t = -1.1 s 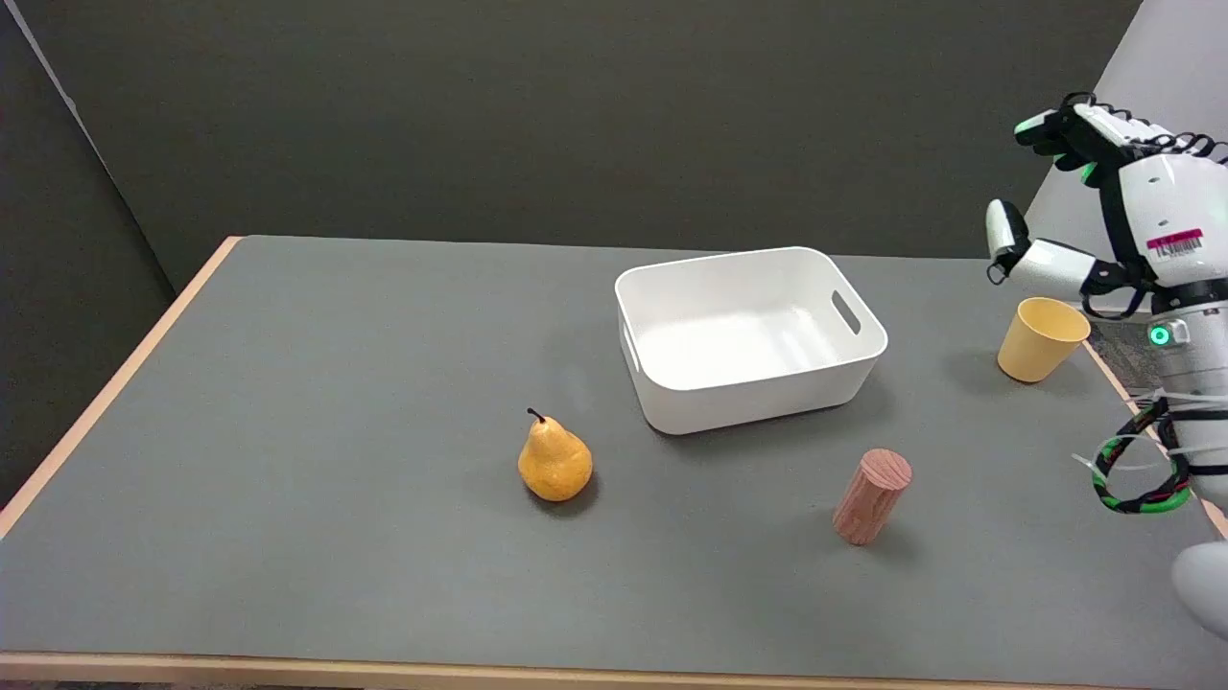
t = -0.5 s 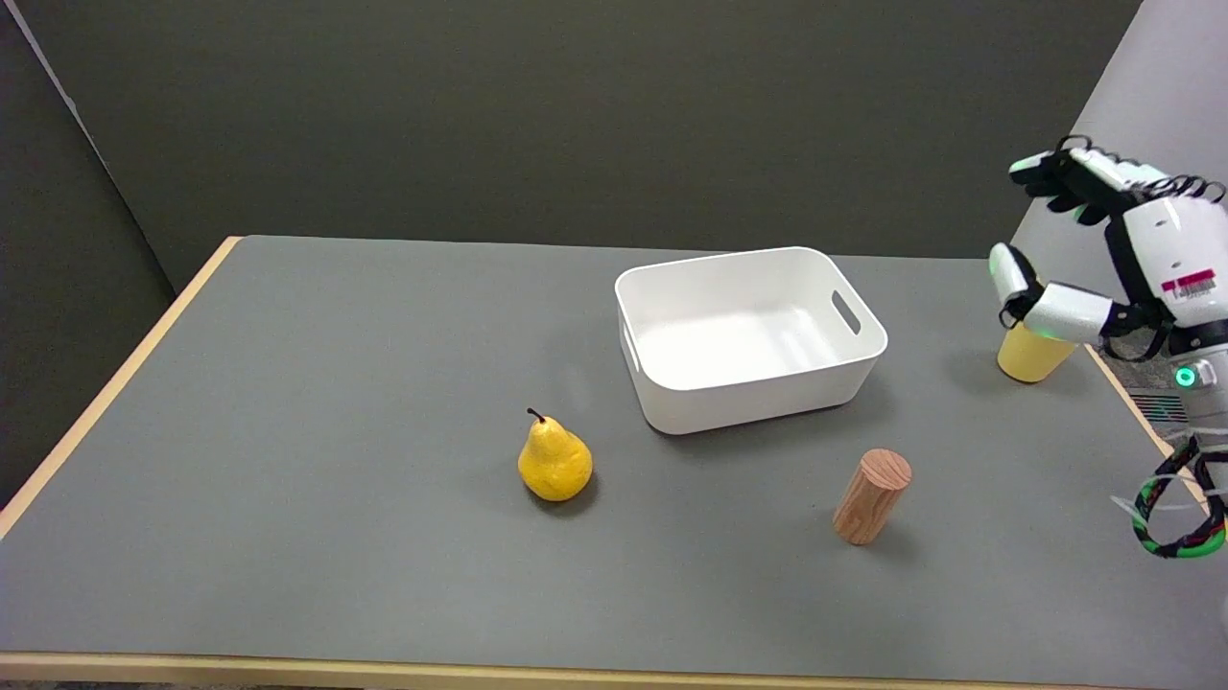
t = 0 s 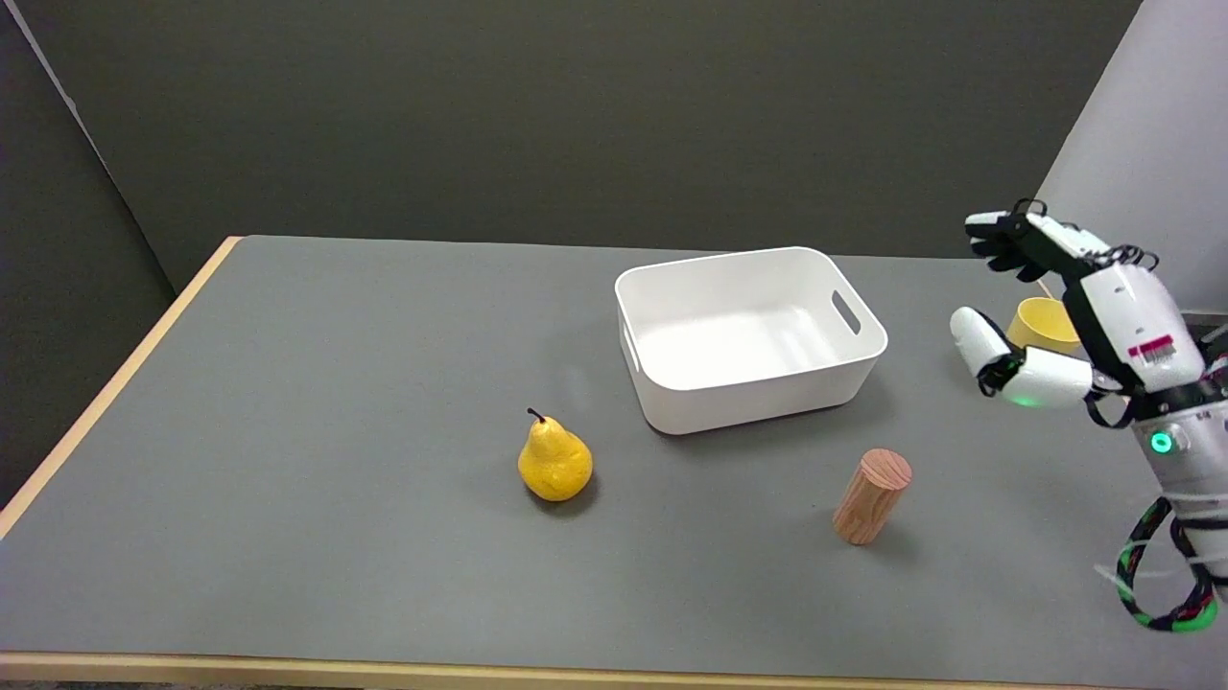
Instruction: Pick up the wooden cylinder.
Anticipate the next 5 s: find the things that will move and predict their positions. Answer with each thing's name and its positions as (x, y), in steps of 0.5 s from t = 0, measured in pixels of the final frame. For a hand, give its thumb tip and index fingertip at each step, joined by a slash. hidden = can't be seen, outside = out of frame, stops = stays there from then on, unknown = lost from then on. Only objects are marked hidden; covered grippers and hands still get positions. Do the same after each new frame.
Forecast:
five-fingered robot hand: (961, 316)/(967, 224) (994, 344)/(978, 257) (1028, 376)/(994, 288) (1023, 381)/(984, 309) (1011, 383)/(969, 326) (992, 399)/(965, 322) (998, 395)/(946, 335) (979, 422)/(921, 366) (927, 460)/(892, 385) (914, 461)/(864, 399) (886, 475)/(850, 401)

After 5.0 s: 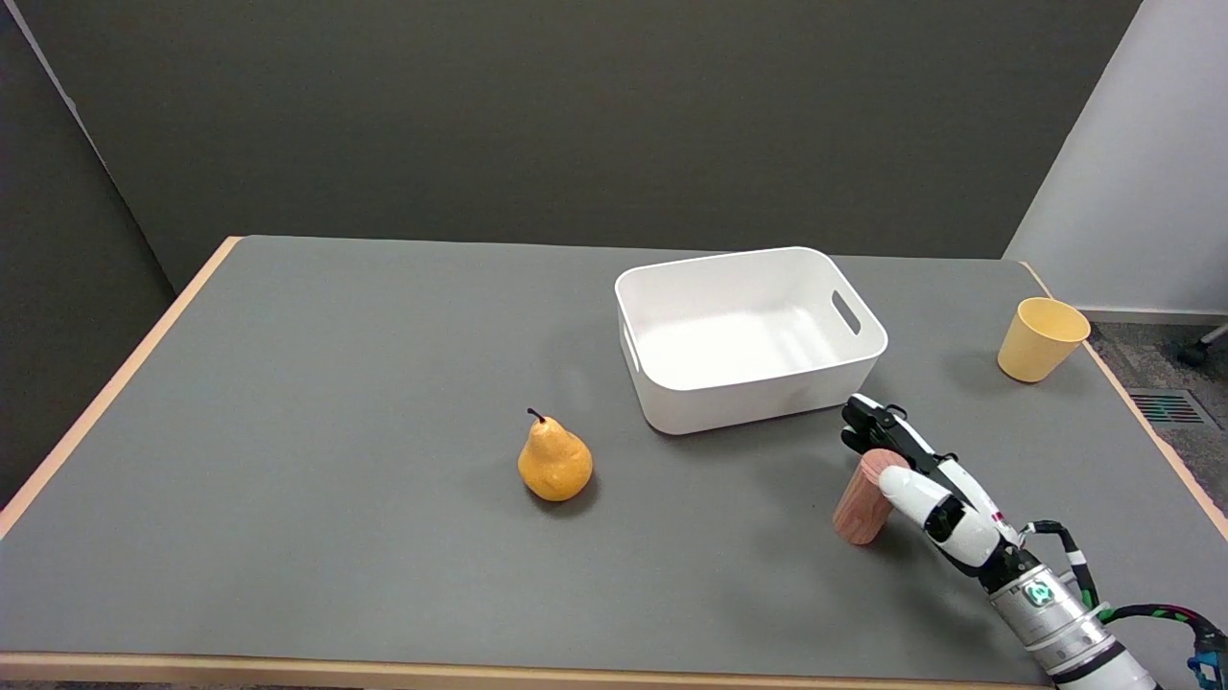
wooden cylinder: (871, 496) (870, 496) (865, 493) (866, 493) (869, 493) (873, 490) (880, 486) (883, 481) (884, 467) (882, 435) (877, 383)
five-fingered robot hand: (886, 475)/(850, 401) (865, 473)/(834, 397) (841, 481)/(825, 396) (835, 488)/(826, 395) (836, 495)/(828, 398) (838, 483)/(821, 429) (836, 485)/(835, 460) (842, 490)/(840, 466) (850, 483)/(844, 461) (847, 453)/(841, 429) (842, 402)/(835, 380)

